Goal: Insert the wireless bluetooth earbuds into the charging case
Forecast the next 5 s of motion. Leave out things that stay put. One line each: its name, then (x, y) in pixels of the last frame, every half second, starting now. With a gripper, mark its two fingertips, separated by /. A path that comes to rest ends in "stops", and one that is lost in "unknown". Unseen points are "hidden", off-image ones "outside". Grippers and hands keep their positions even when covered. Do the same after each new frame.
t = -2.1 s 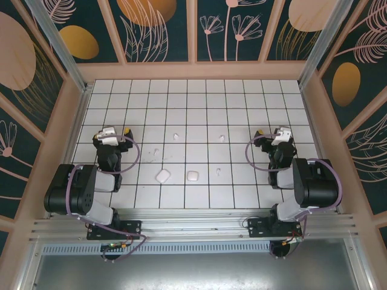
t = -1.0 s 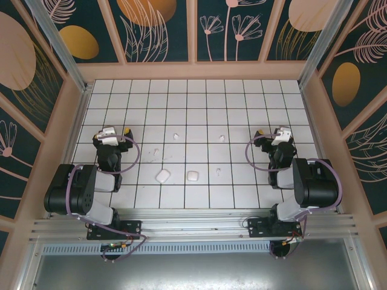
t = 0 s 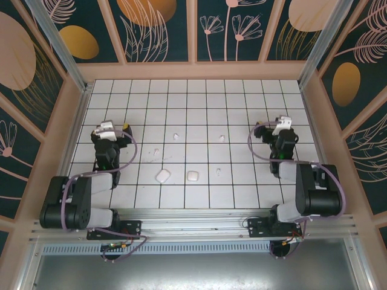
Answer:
white charging case: (163, 176) (163, 176) hidden hidden hidden hidden hidden (188, 155) (190, 153) (195, 144) (203, 127)
robot's left gripper: (102, 128)/(124, 125) (115, 118)/(136, 116) (151, 154)/(168, 156) (154, 173)/(170, 177) (156, 175)/(168, 179) (164, 175)/(172, 177) (177, 159)/(183, 163) (188, 149)/(193, 155) (189, 150)/(195, 156) (181, 140)/(196, 152) (171, 118)/(192, 124)
robot's right gripper: (261, 123)/(281, 126) (232, 122)/(252, 123) (221, 132)/(240, 135) (222, 133)/(241, 137) (223, 133)/(242, 137) (222, 133)/(236, 137) (208, 137)/(217, 139) (196, 148)/(205, 149) (193, 152)/(198, 153) (194, 148)/(195, 149) (207, 128)/(209, 128)

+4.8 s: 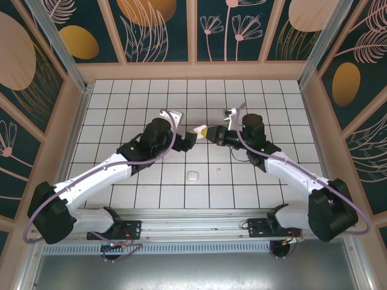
white charging case: (201, 132) (206, 120) (206, 120) (202, 122) (200, 122) (200, 122) (196, 126) (192, 134) stops
robot's left gripper: (173, 125)/(193, 133) (176, 114)/(191, 120) (190, 120)/(195, 123) (196, 120)/(197, 122) (197, 121)/(198, 123) (196, 123)/(197, 124) (193, 128)/(193, 128) (187, 134)/(188, 135) (189, 136)/(189, 138) stops
robot's right gripper: (203, 132)/(204, 133) (208, 121)/(210, 122) (210, 121)/(211, 120) (205, 125)/(205, 124) (204, 124)/(204, 123) (204, 123)/(204, 122) (201, 119)/(206, 115) (201, 129)/(207, 121) (194, 140)/(200, 130) (196, 137)/(203, 129) (200, 129)/(209, 123)

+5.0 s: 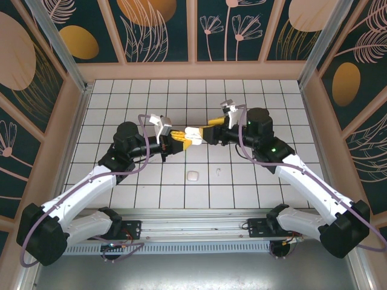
robot's left gripper: (189, 138)/(190, 140) (187, 134)/(188, 136) (183, 137)/(184, 138) (186, 144)/(187, 145) (193, 133)/(193, 134) stops
robot's right gripper: (201, 129)/(209, 123) (203, 127)/(212, 122) (221, 121)/(231, 122) (220, 130)/(230, 131) (221, 134)/(230, 134) (222, 135)/(230, 134) (219, 138)/(227, 136) stops

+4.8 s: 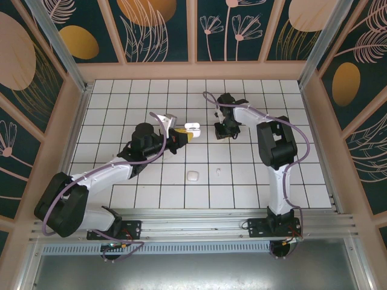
white charging case: (192, 130) (196, 129) (200, 129) (206, 119) (206, 119) hidden hidden hidden hidden hidden hidden
robot's left gripper: (189, 133)/(190, 133) (191, 136)/(192, 136) (195, 131)/(196, 132) (202, 121)/(203, 122) stops
robot's right gripper: (220, 138)/(224, 137) (223, 132)/(228, 131) (221, 105)/(226, 104) (212, 101)/(217, 100) (207, 107)/(213, 106) (209, 112)/(214, 110) (209, 113)/(214, 111) (208, 115)/(214, 113) stops

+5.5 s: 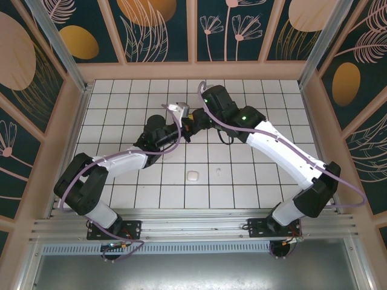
white charging case: hidden hidden (206, 116) (199, 116) (180, 119) (160, 127) (151, 131) (150, 134) (151, 136) stops
white earbud: hidden hidden (211, 116) (204, 116) (186, 119) (165, 126) (156, 130) (155, 133) (155, 135) stops
robot's left gripper: (203, 118)/(204, 119) (204, 119)/(204, 120) (203, 118)/(204, 119) (198, 117)/(199, 118) (176, 123)/(177, 124) (154, 131)/(155, 132) (146, 136)/(148, 137) (146, 139)/(148, 140) (147, 141)/(148, 142) stops
robot's right gripper: (198, 115)/(205, 113) (215, 108)/(220, 108) (212, 115)/(215, 115) (209, 115)/(215, 115) (222, 109)/(229, 110) (204, 116)/(210, 117) (176, 129)/(183, 131) (174, 135)/(182, 137) (173, 135)/(181, 136) (175, 136)/(180, 136) (181, 138)/(185, 138)

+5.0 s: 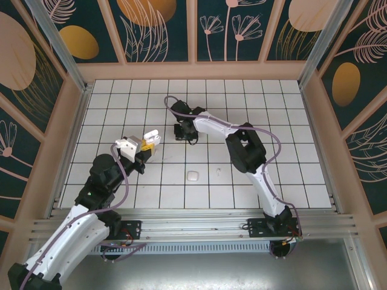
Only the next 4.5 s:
white charging case: (152, 138) (163, 138) (192, 143) (202, 146) (203, 146) (202, 146) (201, 146) (203, 143) (206, 137) (209, 131)
white earbud: (157, 138) (168, 138) (196, 143) (206, 147) (207, 146) (206, 146) (206, 146) (207, 143) (210, 137) (213, 131)
robot's left gripper: (149, 142)/(150, 143) (160, 142)/(161, 143) (187, 145)/(188, 146) (197, 148)/(198, 150) (198, 148)/(199, 149) (197, 147)/(198, 149) (197, 148)/(198, 149) (197, 148)/(198, 150) (197, 147)/(198, 148) (204, 133)/(204, 134)
robot's right gripper: (181, 138)/(185, 138) (212, 144)/(217, 144) (224, 147)/(232, 147) (229, 145)/(238, 147) (225, 147)/(234, 150) (224, 146)/(232, 148) (225, 145)/(231, 147) (226, 145)/(230, 146) (231, 127)/(236, 128) (230, 114)/(234, 116)

